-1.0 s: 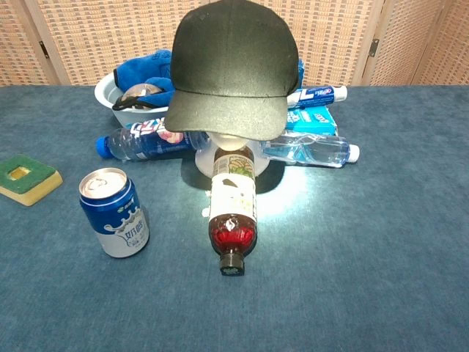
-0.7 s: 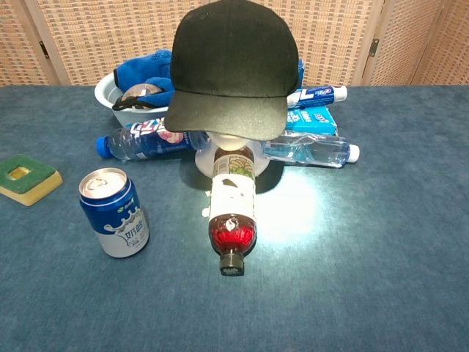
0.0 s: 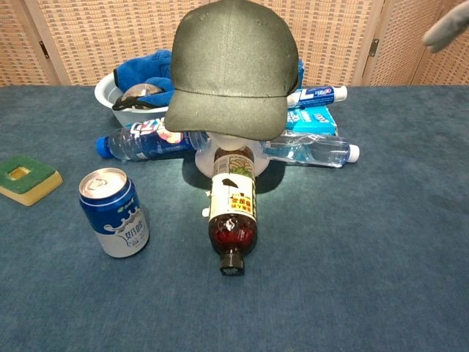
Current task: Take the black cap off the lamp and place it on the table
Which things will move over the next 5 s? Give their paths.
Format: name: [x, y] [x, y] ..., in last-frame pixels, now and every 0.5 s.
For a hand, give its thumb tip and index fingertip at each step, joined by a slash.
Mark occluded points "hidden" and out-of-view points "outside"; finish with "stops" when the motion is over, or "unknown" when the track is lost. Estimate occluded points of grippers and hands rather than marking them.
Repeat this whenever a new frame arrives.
black baseball cap: [232, 70] [232, 70] [232, 70] [232, 70] [227, 70] [226, 70] [225, 50] [228, 48] [227, 38] [219, 21] [232, 8]
five-fingered robot hand: [468, 147]/[424, 40] [380, 133]/[322, 13] [333, 142]/[275, 29] [295, 149]/[232, 46] [259, 148]/[191, 45] [246, 150]/[179, 48] [233, 114]/[173, 24] [243, 95]/[222, 71] [234, 59]/[221, 36] [224, 10]/[214, 0] outside

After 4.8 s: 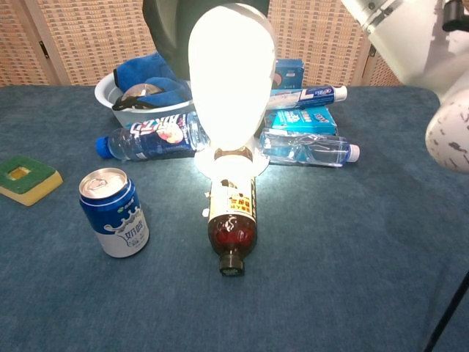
black baseball cap: [207, 10] [270, 5] [329, 6] [375, 31] [401, 61] [400, 83] [394, 97] [401, 110] [405, 126] [410, 140] [413, 145]
five-fingered robot hand: outside outside outside [423, 0]/[418, 0] [424, 18]/[417, 15] [421, 55]/[416, 48] [416, 98]/[415, 75] [420, 149]/[408, 69] [423, 183]/[402, 94] [445, 167]/[428, 66] outside

